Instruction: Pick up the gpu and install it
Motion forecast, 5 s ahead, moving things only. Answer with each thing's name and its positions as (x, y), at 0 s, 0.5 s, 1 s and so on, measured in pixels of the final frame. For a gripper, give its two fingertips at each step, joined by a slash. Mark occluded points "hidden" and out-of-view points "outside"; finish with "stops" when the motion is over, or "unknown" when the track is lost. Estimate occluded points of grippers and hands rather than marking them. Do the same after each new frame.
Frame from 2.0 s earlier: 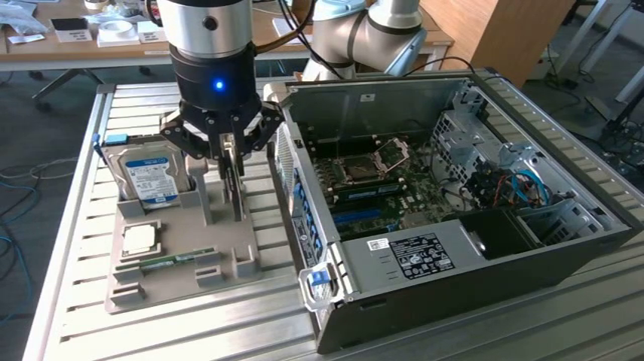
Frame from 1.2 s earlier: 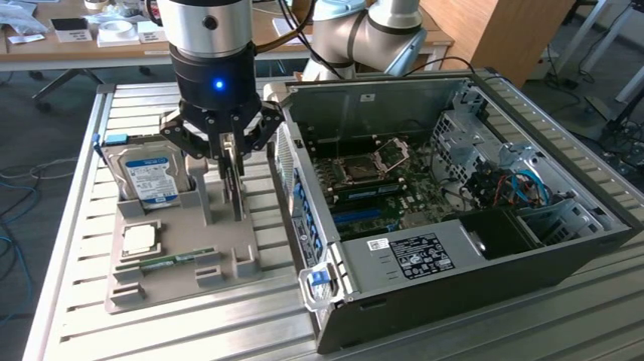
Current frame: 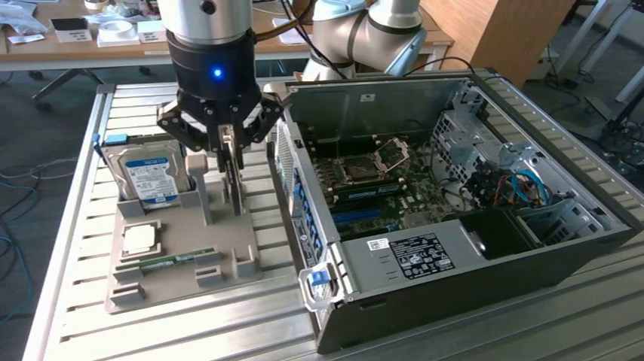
graphics card: (231, 174) (231, 166) (231, 159) (230, 151) (229, 145) (229, 143) (229, 141) (229, 139) (228, 137) (233, 136) (240, 135)
gripper: (239, 167)/(225, 169) (238, 159)/(224, 161) (237, 151)/(222, 153) (236, 144)/(222, 146) (235, 137)/(221, 139) (235, 137)/(221, 139) (236, 136)/(221, 138) (235, 132)/(220, 133) (235, 130)/(220, 131) (238, 129)/(223, 131) (244, 129)/(230, 130)

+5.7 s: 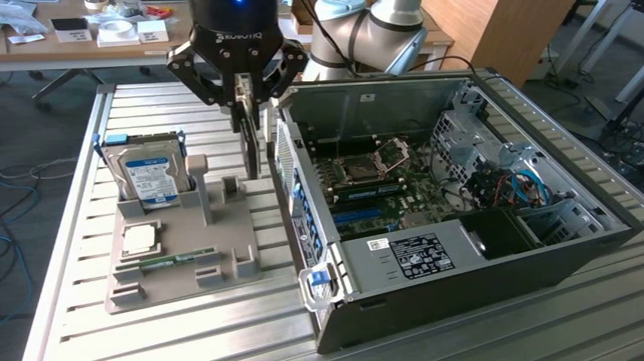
graphics card: (249, 133) (255, 133) (261, 132) (267, 131) (273, 131) (279, 130) (284, 129) (290, 129) (294, 128) stops
gripper: (253, 128)/(239, 129) (259, 127)/(245, 129) (265, 126)/(251, 128) (270, 126)/(256, 128) (276, 125)/(262, 127) (282, 125)/(269, 126) (288, 124)/(274, 126) (292, 124)/(278, 125) (296, 123)/(282, 125) stops

